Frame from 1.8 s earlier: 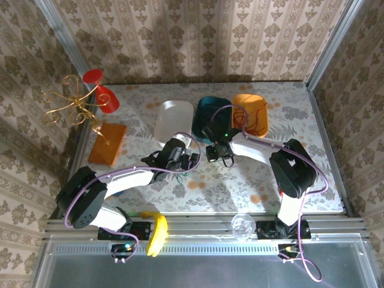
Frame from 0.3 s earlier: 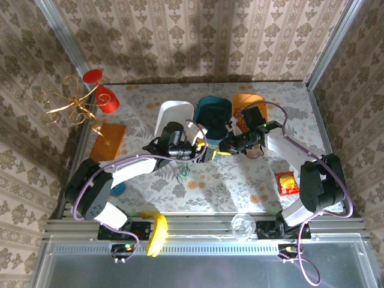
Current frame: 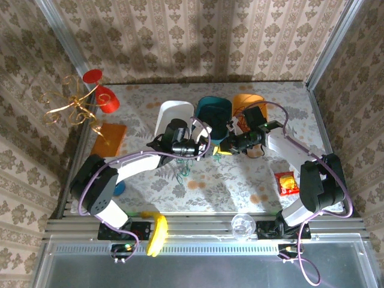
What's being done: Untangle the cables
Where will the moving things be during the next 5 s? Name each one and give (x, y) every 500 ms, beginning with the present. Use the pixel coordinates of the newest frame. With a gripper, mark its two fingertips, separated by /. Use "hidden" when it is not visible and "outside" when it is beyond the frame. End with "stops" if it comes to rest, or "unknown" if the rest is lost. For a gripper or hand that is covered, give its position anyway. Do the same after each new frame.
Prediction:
dark green cable: (217, 155) (212, 149) (208, 134) (180, 113) (178, 124) (179, 128) stops
green cable: (184, 170) (184, 170) (184, 170) (184, 170) (184, 170) (184, 170) (188, 172) (202, 170) (201, 161) (198, 151) (184, 137)
robot's left gripper: (216, 148)/(217, 149) (200, 146)/(200, 146) (190, 139)/(190, 139) (159, 117)/(159, 117) (161, 115)/(175, 109) (149, 146)/(167, 143) (163, 167)/(178, 170) (184, 165)/(196, 171) (189, 160)/(199, 166) (190, 158)/(199, 163) (188, 156)/(188, 156)
robot's right gripper: (218, 152)/(218, 152) (224, 146)/(225, 146) (234, 134)/(235, 135) (225, 129)/(234, 131) (220, 136)/(229, 136) (184, 161)/(193, 157) (195, 160)/(195, 160) (201, 157)/(202, 157) (205, 150)/(205, 150) (207, 144)/(207, 144) (217, 139)/(217, 139)

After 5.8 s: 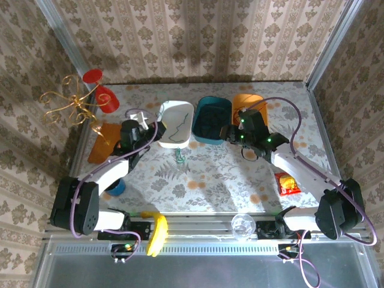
green cable: (161, 114) (166, 117) (170, 120) (172, 122) stops
green cable: (180, 156) (180, 156) (180, 156) (179, 156) (178, 157) (181, 156) (187, 151) (185, 146) (185, 142) (183, 139) (171, 114)
robot's left gripper: (164, 124)/(164, 124) (164, 125)/(165, 124) (160, 125)/(173, 120) (135, 161)/(149, 154) (138, 164)/(152, 157) (161, 154)/(172, 153) (172, 145)/(180, 146) (175, 142)/(180, 141) (179, 142)/(179, 142) (177, 140)/(177, 140) (160, 121)/(160, 121)
robot's right gripper: (224, 133)/(232, 135) (225, 135)/(234, 137) (212, 142)/(221, 142) (184, 161)/(192, 158) (184, 160)/(186, 159) (191, 164)/(191, 164) (192, 153)/(192, 153) (191, 149)/(191, 149) (196, 146)/(196, 146) (204, 141)/(204, 141) (212, 140)/(220, 143)

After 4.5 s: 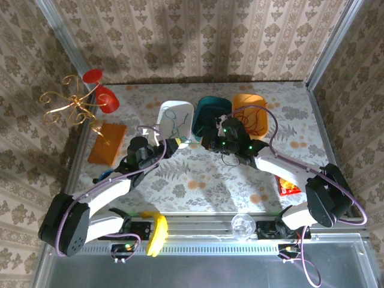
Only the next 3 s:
green cable: (183, 139) (171, 114) (178, 123) (179, 126) stops
robot's left gripper: (177, 140)/(177, 140) (160, 121)/(160, 121) (163, 121)/(173, 112) (153, 114)/(174, 110) (93, 159)/(113, 149) (108, 136)/(128, 133) (111, 139)/(132, 137)
robot's right gripper: (204, 141)/(204, 141) (212, 140)/(220, 143) (225, 144)/(233, 147) (258, 136)/(278, 142) (274, 150)/(296, 155) (270, 132)/(292, 137) (259, 132)/(280, 134)

